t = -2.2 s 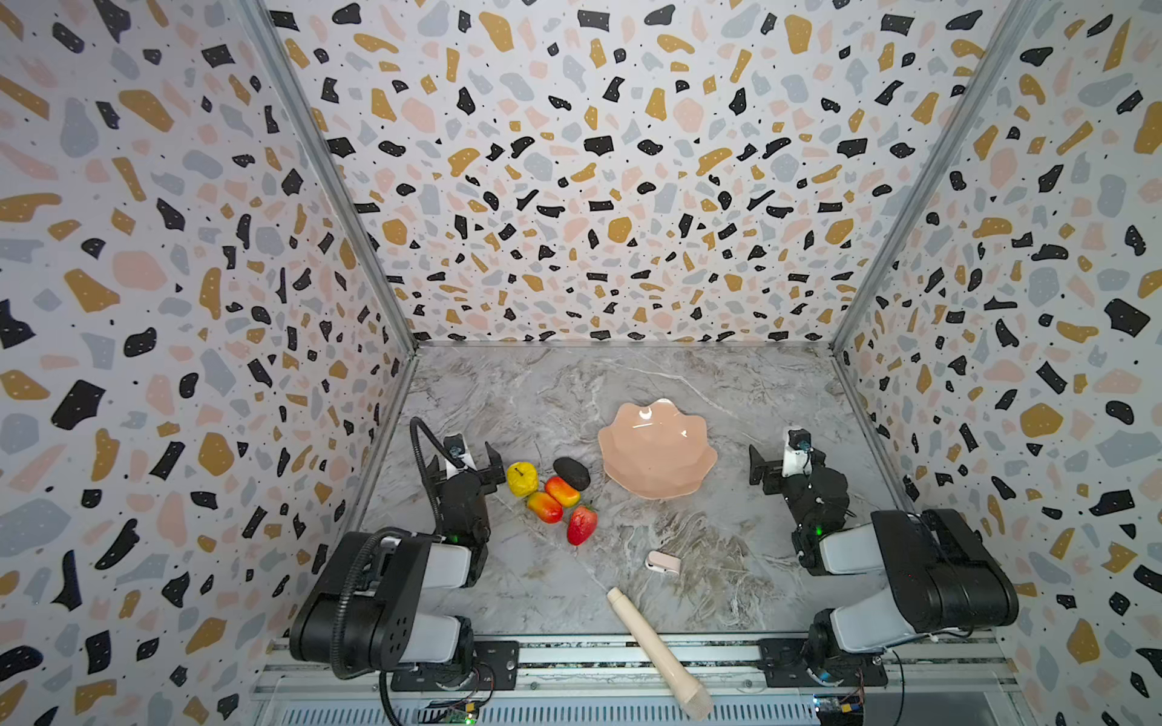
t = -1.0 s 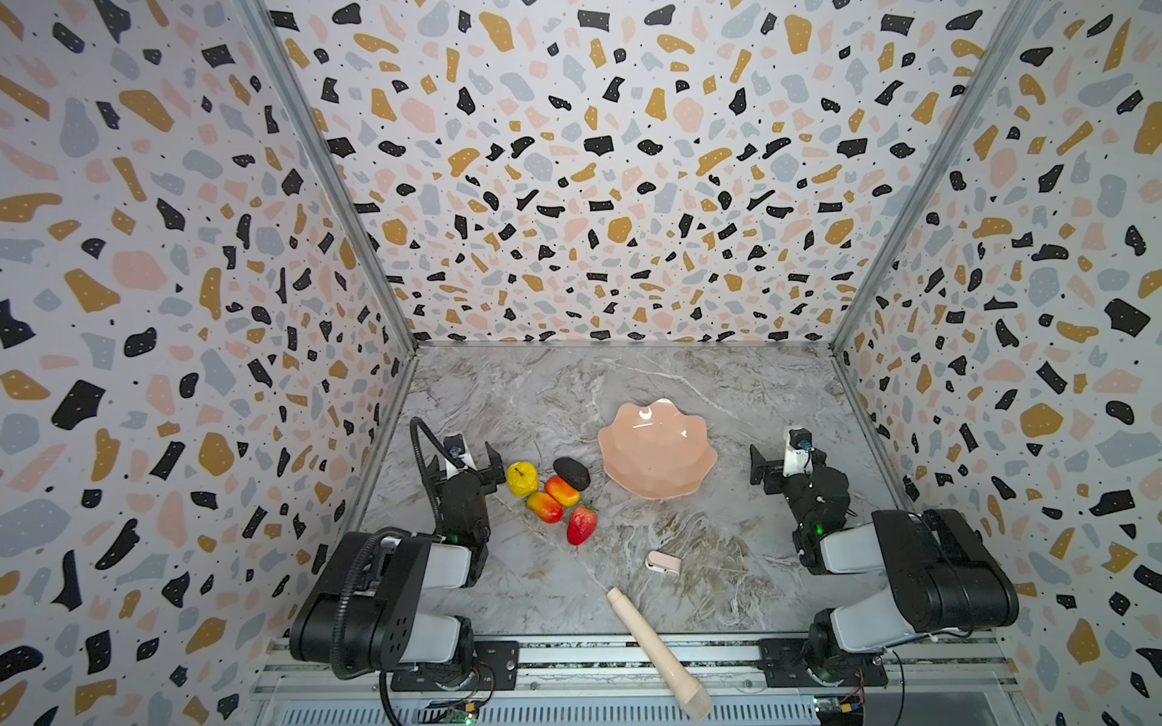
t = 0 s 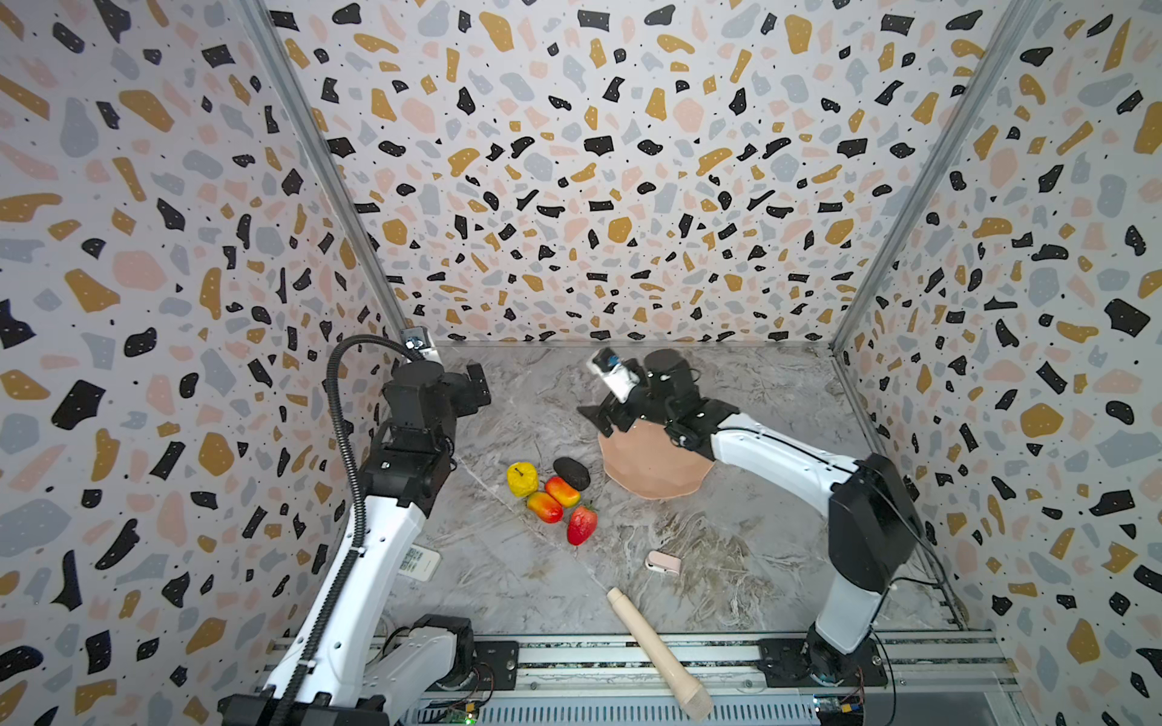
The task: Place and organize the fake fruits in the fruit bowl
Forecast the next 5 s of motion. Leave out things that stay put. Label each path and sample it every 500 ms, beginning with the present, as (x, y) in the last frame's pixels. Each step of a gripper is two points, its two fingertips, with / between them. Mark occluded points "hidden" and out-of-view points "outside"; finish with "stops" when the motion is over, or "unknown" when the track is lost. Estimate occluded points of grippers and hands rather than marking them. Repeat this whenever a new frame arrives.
dark avocado: (572, 472) (572, 472) (573, 471) (573, 468) (601, 435) (638, 404) (656, 449) (652, 456) (654, 457) hidden hidden
left gripper: (436, 372)/(479, 365) (483, 406)/(501, 405) (494, 416)/(506, 415) stops
right gripper: (579, 410)/(610, 432) (543, 458)/(583, 477) (550, 465)/(583, 484) (555, 464)/(582, 481) (584, 430)/(610, 449) (622, 399)/(647, 420) (641, 443)/(666, 463) (622, 446)/(650, 465) (544, 444)/(575, 460) (512, 470)/(543, 481) (502, 484)/(529, 495)

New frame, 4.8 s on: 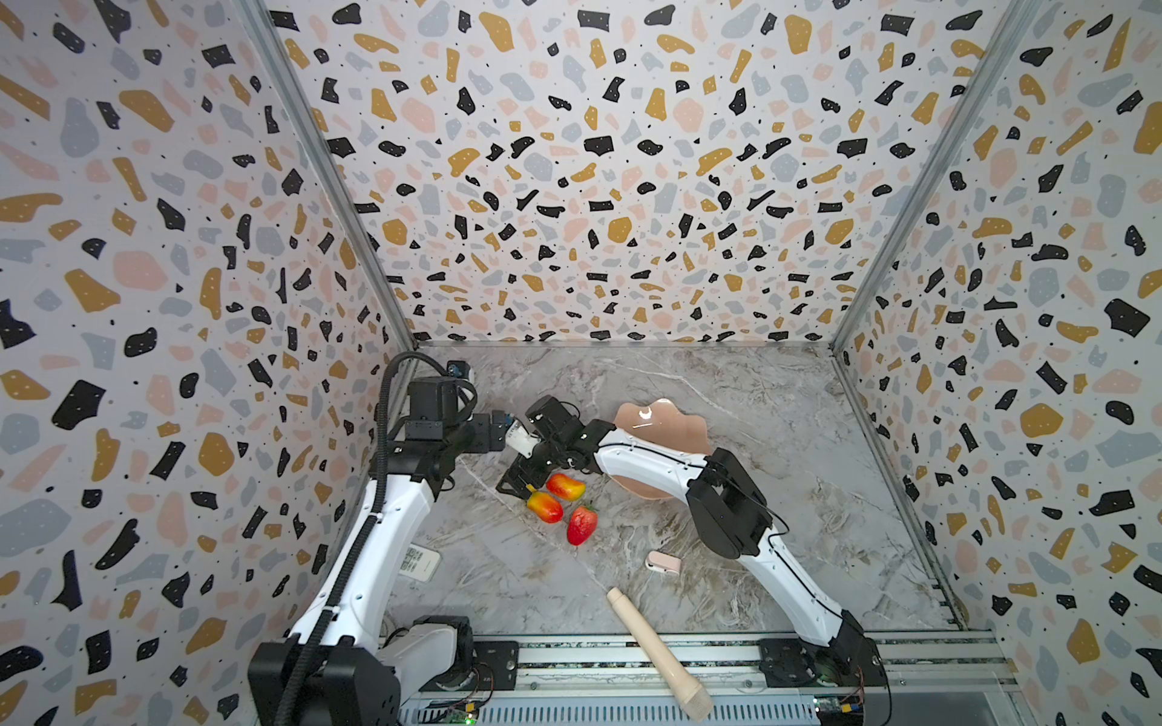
yellow apple: (521, 479) (523, 483) (523, 483) (538, 446) (631, 412) (677, 428) (669, 442) stops
right gripper: (499, 486)/(528, 497) (505, 481)/(530, 492) (505, 481)/(530, 492) (523, 444)/(549, 458) (614, 411)/(640, 430) (661, 427)/(683, 445) (654, 425)/(676, 445) (604, 426)/(629, 446) (571, 461)/(596, 478) (552, 487)/(579, 501) (558, 474)/(585, 487)

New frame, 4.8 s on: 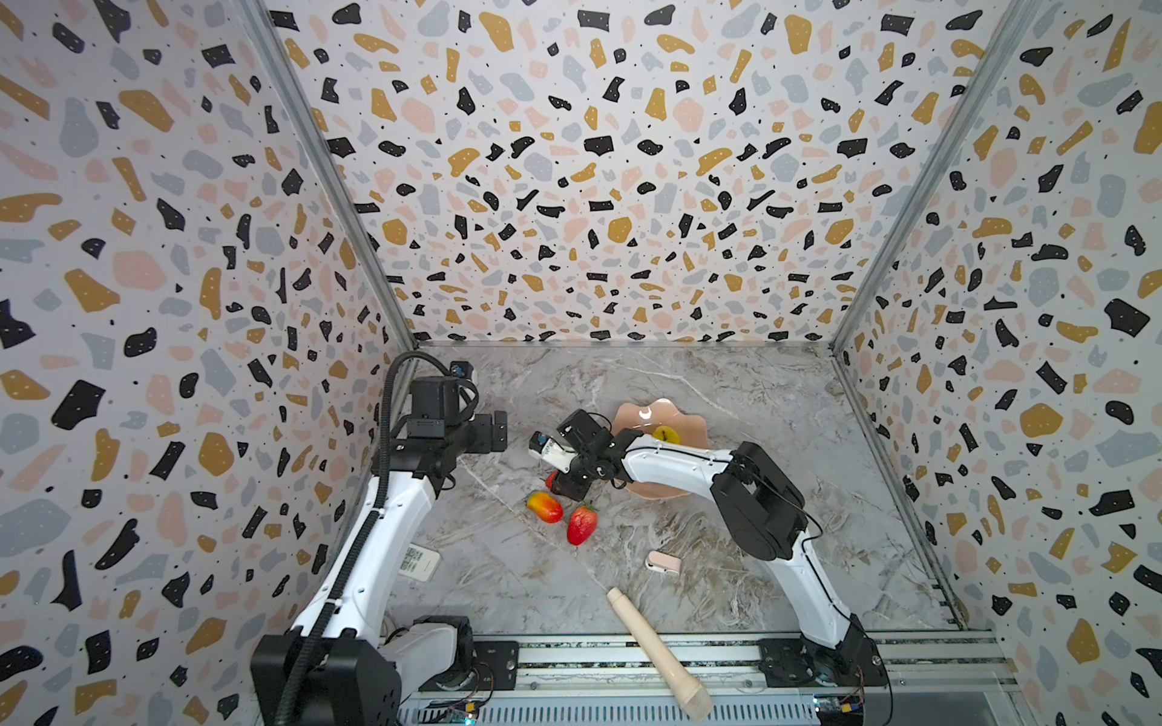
red-orange mango: (566, 485) (579, 446) (609, 441) (628, 457) stops
red-orange mango: (543, 506) (543, 506) (543, 506) (543, 506) (543, 506) (543, 506) (541, 508) (539, 509) (539, 507) (571, 459) (646, 427)
right gripper: (552, 488)/(577, 499) (567, 452)/(596, 468) (599, 445)/(627, 462) (617, 456)/(645, 473) (601, 462)/(630, 479) (561, 493)/(589, 506) (535, 515)/(563, 525) (534, 513)/(561, 522) (535, 513)/(562, 521) (565, 467)/(594, 479) (635, 434)/(663, 452)

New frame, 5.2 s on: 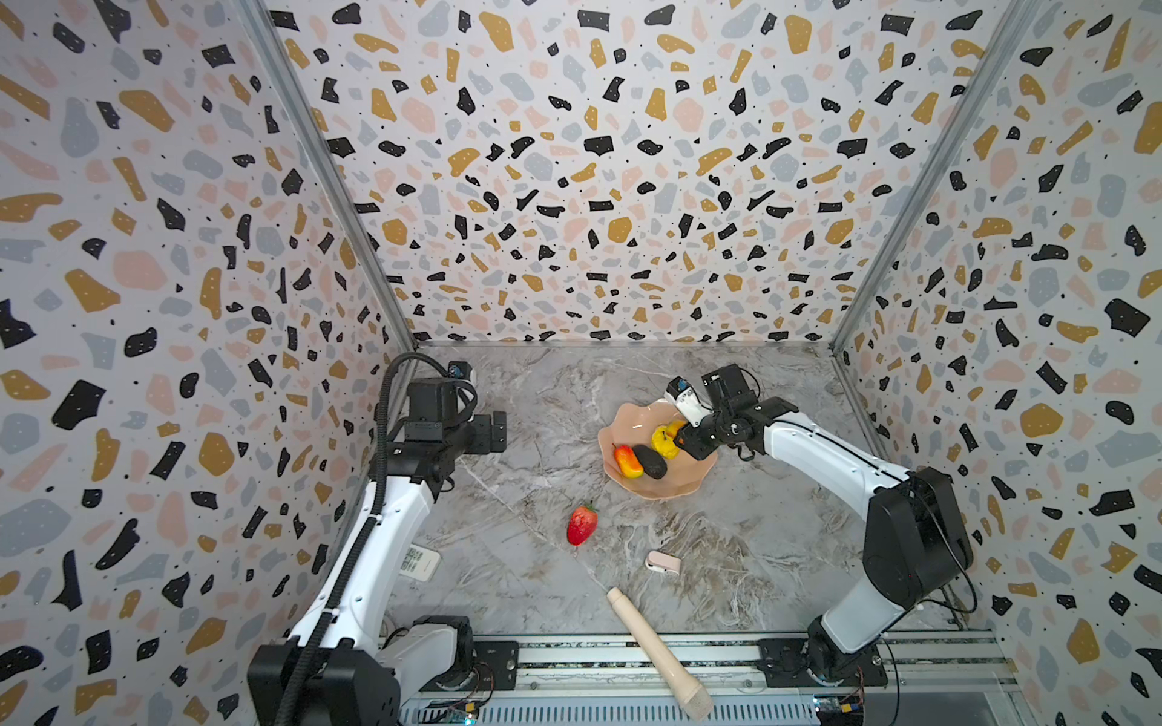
red-orange mango: (628, 461) (628, 461) (628, 461) (628, 461) (628, 461) (628, 461) (628, 461) hidden (641, 443) stops
red-orange mango: (688, 436) (697, 456) (690, 465) (685, 466) (685, 466) hidden hidden hidden (690, 457) stops
red strawberry: (581, 525) (581, 525) (581, 525) (581, 525) (581, 525) (581, 526) (578, 524) (583, 501) (622, 441) (653, 416) (664, 414)
right gripper: (675, 441)/(699, 459) (683, 459)/(706, 474) (679, 466)/(701, 479) (668, 452)/(693, 470) (603, 492)/(630, 498) (591, 522)/(607, 510) (582, 538)/(589, 514) (589, 512)/(593, 491) (626, 452)/(632, 432) (653, 425)/(666, 410) (661, 420)/(678, 411)

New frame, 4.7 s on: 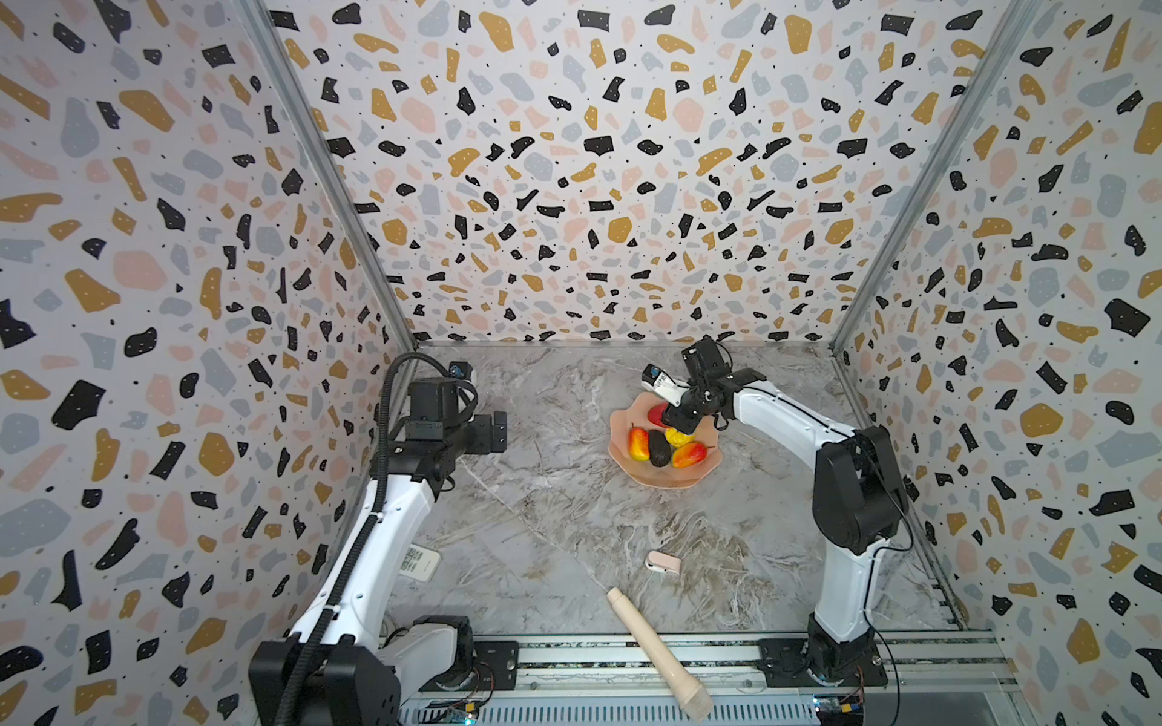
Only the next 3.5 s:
red-orange mango: (690, 454) (677, 462) stops
left gripper: (492, 416)/(505, 414) (492, 416)/(505, 414) (492, 416)/(505, 414) (492, 416)/(505, 414) (451, 452)/(489, 440) (419, 476)/(473, 456) (429, 467)/(482, 451) (434, 457)/(487, 445)
right gripper: (663, 423)/(679, 412) (660, 418)/(678, 410) (661, 415)/(682, 417) (674, 412)/(697, 430) (733, 443)/(780, 456) (771, 463)/(833, 472) (764, 445)/(822, 452) (759, 443)/(815, 446)

